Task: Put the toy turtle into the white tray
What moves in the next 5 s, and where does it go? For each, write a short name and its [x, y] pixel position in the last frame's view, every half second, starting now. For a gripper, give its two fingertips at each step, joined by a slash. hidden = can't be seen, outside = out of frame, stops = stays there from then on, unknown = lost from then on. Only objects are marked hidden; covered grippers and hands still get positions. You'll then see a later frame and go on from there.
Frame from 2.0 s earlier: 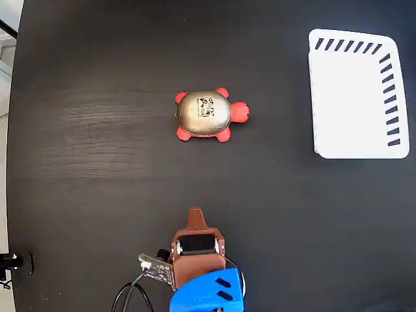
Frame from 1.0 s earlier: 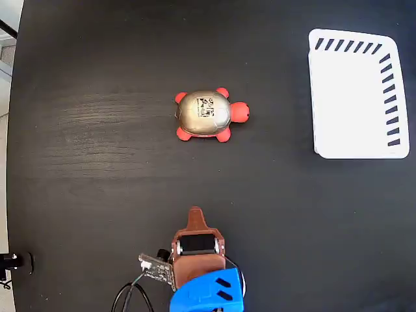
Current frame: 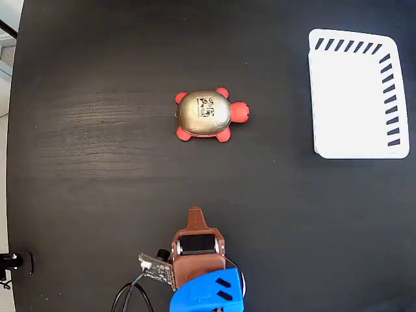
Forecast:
red toy turtle with gold shell: [209, 114] [209, 114] [209, 114] [208, 117] [208, 120] stops

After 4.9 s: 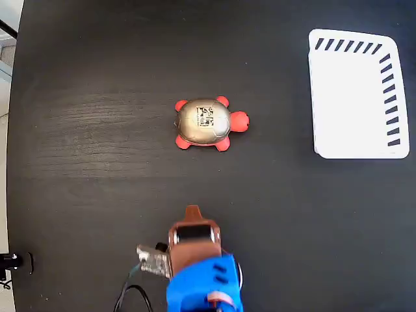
red toy turtle with gold shell: [208, 123] [208, 123] [208, 123] [208, 123] [208, 123] [208, 123] [208, 123] [214, 121] [232, 117] [265, 112] [343, 104]
brown robot gripper: [192, 206]/[192, 211] [198, 195]/[199, 202] [202, 153]/[203, 172] [202, 130]/[203, 162] [201, 107]/[203, 153] [203, 97]/[204, 149] [205, 97]/[206, 147] [210, 100]/[210, 143] [227, 92]/[225, 139] [263, 86]/[255, 134] [353, 83]/[328, 123]

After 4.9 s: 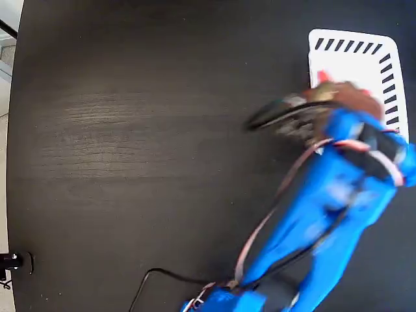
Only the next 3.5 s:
red toy turtle with gold shell: [337, 107] [360, 96] [356, 91] [351, 88] stops
brown robot gripper: [347, 84]/[322, 125] [369, 78]/[346, 116] [371, 71]/[343, 114] [372, 66]/[341, 114] [372, 66]/[344, 115] [287, 82]/[274, 111] [209, 128]/[208, 138] [194, 183]/[195, 189]

